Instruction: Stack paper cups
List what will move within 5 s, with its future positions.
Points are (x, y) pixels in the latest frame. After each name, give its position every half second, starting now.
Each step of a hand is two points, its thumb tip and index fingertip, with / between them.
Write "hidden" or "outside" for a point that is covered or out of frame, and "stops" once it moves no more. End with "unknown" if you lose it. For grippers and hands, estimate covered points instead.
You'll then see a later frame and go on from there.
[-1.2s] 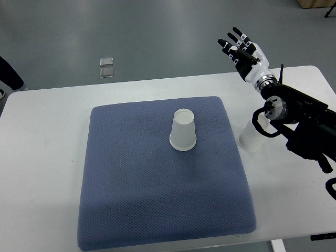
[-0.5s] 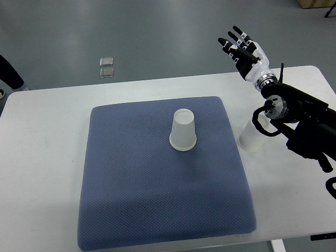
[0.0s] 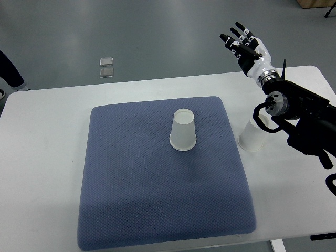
white paper cup: (254, 134) (254, 134) (254, 134) (254, 134) (254, 134) (254, 134) (254, 134) (254, 134) (254, 128) (249, 107) (232, 78)
white and black robot hand: (225, 45)/(220, 35) (229, 33)/(227, 23) (249, 34)/(251, 16) (278, 101)/(253, 67) (279, 126)/(247, 103) (270, 135)/(238, 114) (266, 138)/(236, 117) (263, 138)/(239, 122) (260, 130)/(245, 121) (254, 108)/(238, 100) (238, 79)/(221, 73)

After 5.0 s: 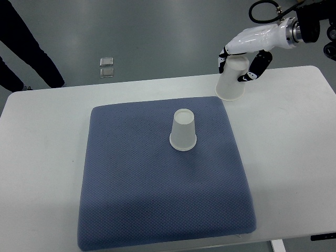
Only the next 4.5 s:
white paper cup: (232, 78) (200, 93) (185, 100) (184, 106) (182, 113) (183, 128) stops
white and black robot hand: (238, 79)/(220, 72) (206, 93)/(186, 88) (191, 100)/(172, 97) (190, 106)/(171, 102) (187, 110)/(166, 104) (191, 107)/(157, 93) (188, 72)/(156, 48) (194, 22)/(186, 4) (209, 34)/(211, 22) (212, 51)/(208, 40)

